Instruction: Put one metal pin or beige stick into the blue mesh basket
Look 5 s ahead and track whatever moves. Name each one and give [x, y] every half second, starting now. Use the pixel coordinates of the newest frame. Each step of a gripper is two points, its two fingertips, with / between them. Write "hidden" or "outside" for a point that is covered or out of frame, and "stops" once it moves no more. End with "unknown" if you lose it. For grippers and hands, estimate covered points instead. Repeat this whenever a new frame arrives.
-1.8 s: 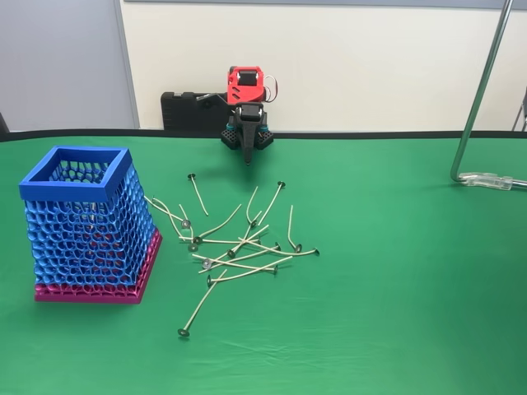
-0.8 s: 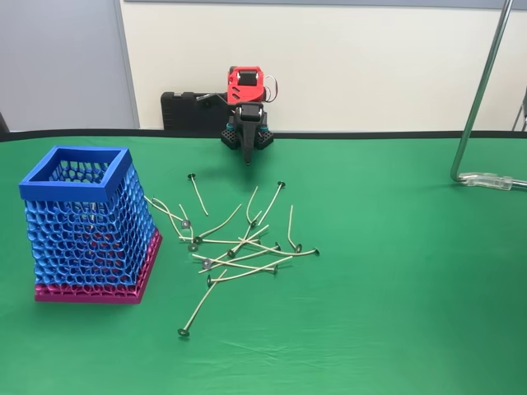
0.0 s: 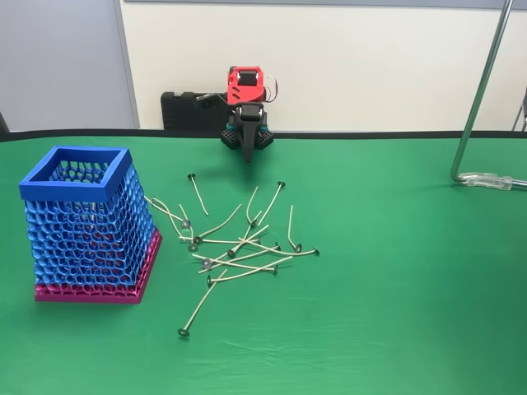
gripper: [247, 166]/[247, 166] [247, 165]/[247, 165] [250, 151]/[250, 151] [239, 152]/[239, 152] [224, 169]/[224, 169] [229, 183]/[229, 183] [251, 190]/[251, 190] [249, 199]/[249, 199] [247, 208]/[254, 211] [248, 214]/[256, 217] [246, 220]/[253, 223]

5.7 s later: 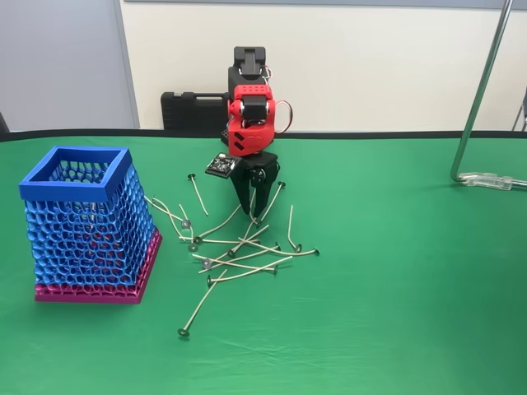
beige wick with metal tab: [251, 206] [254, 205] [254, 205] [246, 207] [232, 213] [225, 215] stops
gripper: [248, 215]/[256, 218] [255, 218]/[263, 221] [255, 220]/[263, 223] [255, 222]/[262, 225] [255, 223]/[256, 223] [255, 223]/[255, 223] [254, 209]/[254, 209] [253, 200]/[254, 200] [253, 216]/[264, 220] [253, 221]/[263, 225] [254, 222]/[258, 224]

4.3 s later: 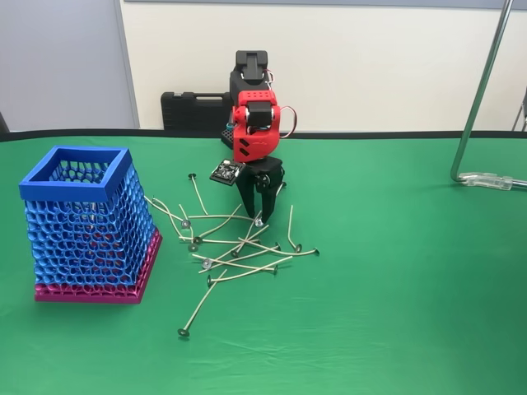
beige wick with metal tab: [224, 217] [222, 216] [221, 215] [220, 196] [209, 149] [167, 89] [116, 36] [77, 30] [41, 55] [33, 78] [31, 98]
beige wick with dark tab: [248, 235] [244, 232] [240, 229] stops
gripper: [252, 219]/[263, 224] [254, 222]/[263, 226] [255, 221]/[255, 221] [256, 209]/[256, 209] [255, 161]/[255, 161] [208, 102]/[208, 102] [144, 35]/[145, 35] [104, 25]/[104, 25] [52, 68]/[52, 68] [49, 61]/[49, 61] [55, 109]/[55, 109]

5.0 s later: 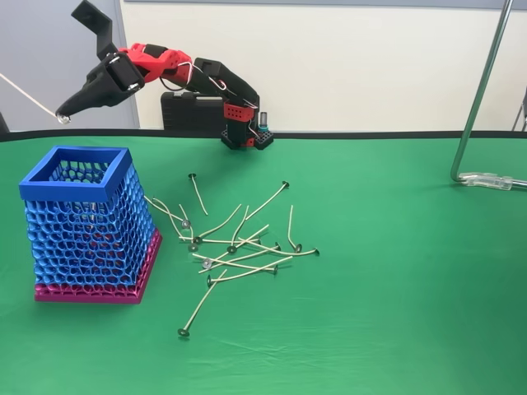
beige wick with metal tab: [31, 98] [30, 118] [35, 167] [26, 176] [28, 172] [29, 171] [29, 169] hidden hidden hidden hidden
gripper: [55, 109]/[55, 109] [55, 133]/[55, 133] [52, 134]/[60, 127] [55, 124]/[60, 118] [94, 60]/[94, 60] [185, 63]/[185, 63] [229, 98]/[229, 98] [238, 128]/[238, 128] [239, 143]/[239, 143] [241, 159]/[241, 159] [241, 163]/[241, 163]

